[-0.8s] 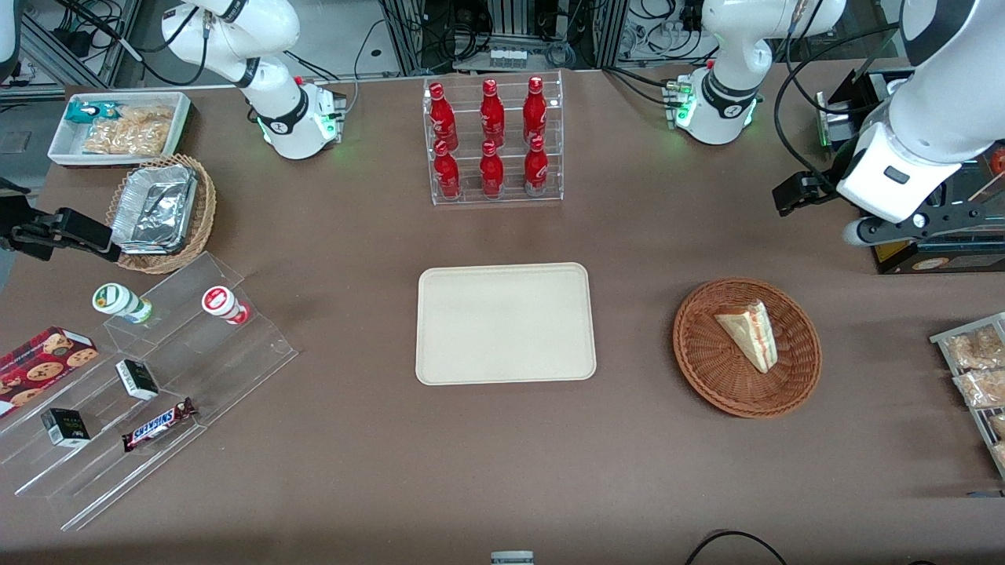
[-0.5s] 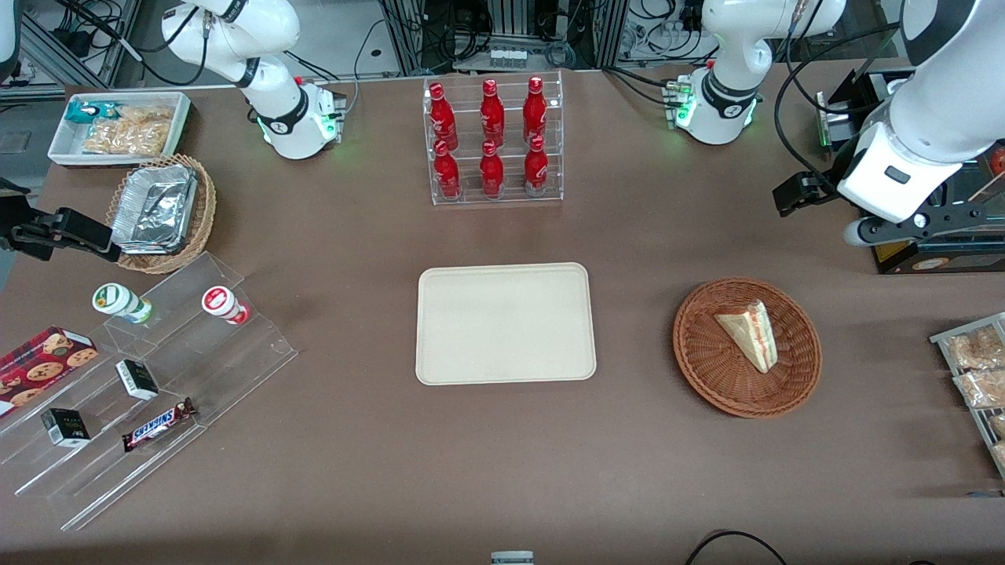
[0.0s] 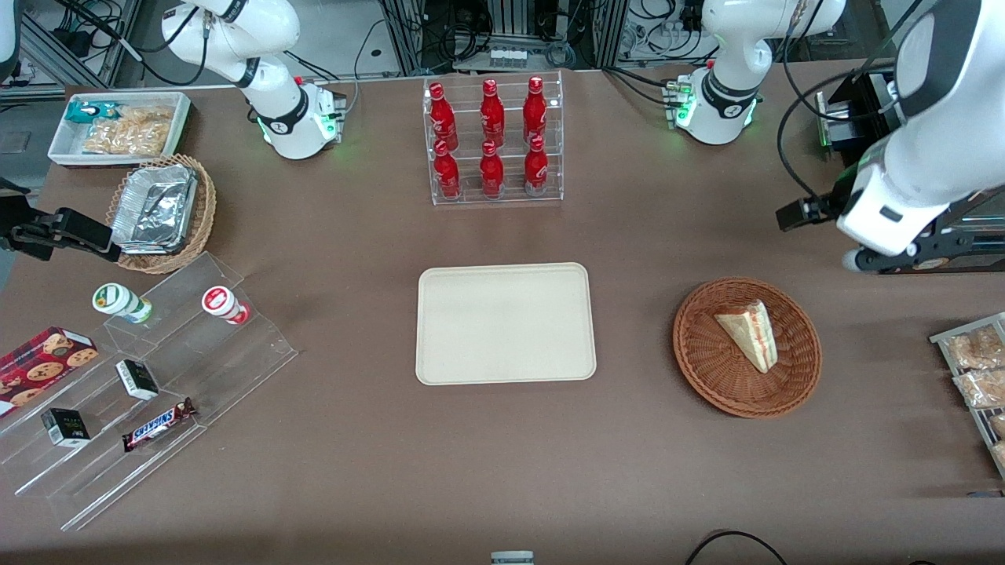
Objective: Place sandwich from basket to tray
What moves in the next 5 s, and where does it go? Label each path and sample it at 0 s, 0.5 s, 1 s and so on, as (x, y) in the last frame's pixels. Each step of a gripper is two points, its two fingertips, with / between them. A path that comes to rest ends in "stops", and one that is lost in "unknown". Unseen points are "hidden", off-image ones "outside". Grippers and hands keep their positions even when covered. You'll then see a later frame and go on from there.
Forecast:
wrapped triangular sandwich: (751, 334) (751, 334) (751, 336) (751, 338) (751, 344) (737, 344) (683, 331) (588, 319) (524, 318) (503, 321) (501, 320)
gripper: (785, 225)/(845, 212) (760, 287)/(808, 272) (738, 318)/(777, 297) (726, 330)/(762, 310) (732, 330)/(751, 319) (744, 333)/(752, 329) (682, 304)/(689, 303) (578, 280)/(588, 280) (513, 289)/(523, 289) (500, 299)/(512, 299) (484, 309)/(520, 306)

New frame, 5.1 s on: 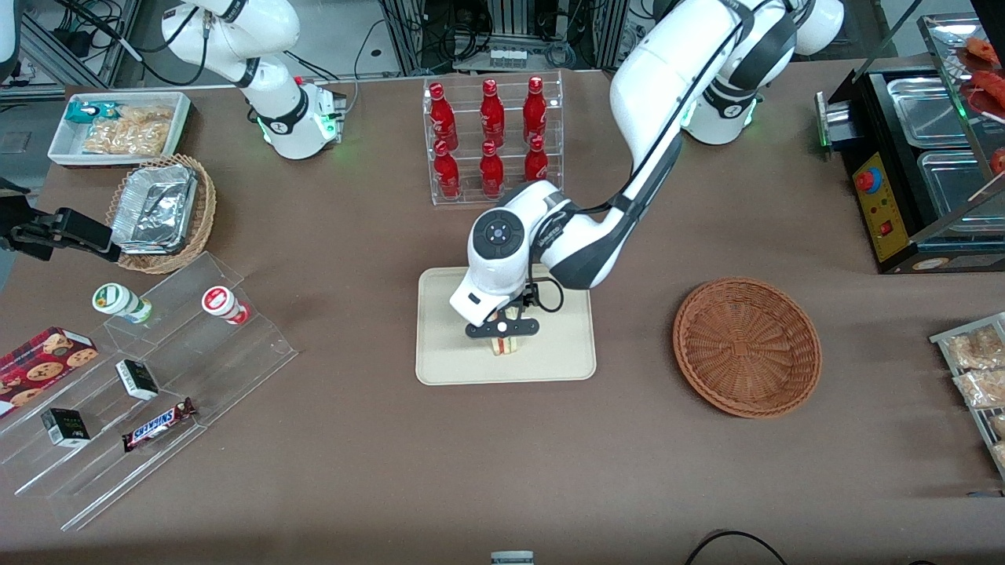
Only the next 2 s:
gripper: (479, 311)/(521, 308) (543, 316)/(592, 306) (705, 291)/(764, 282) (788, 247)/(852, 239) (800, 201)/(866, 195)

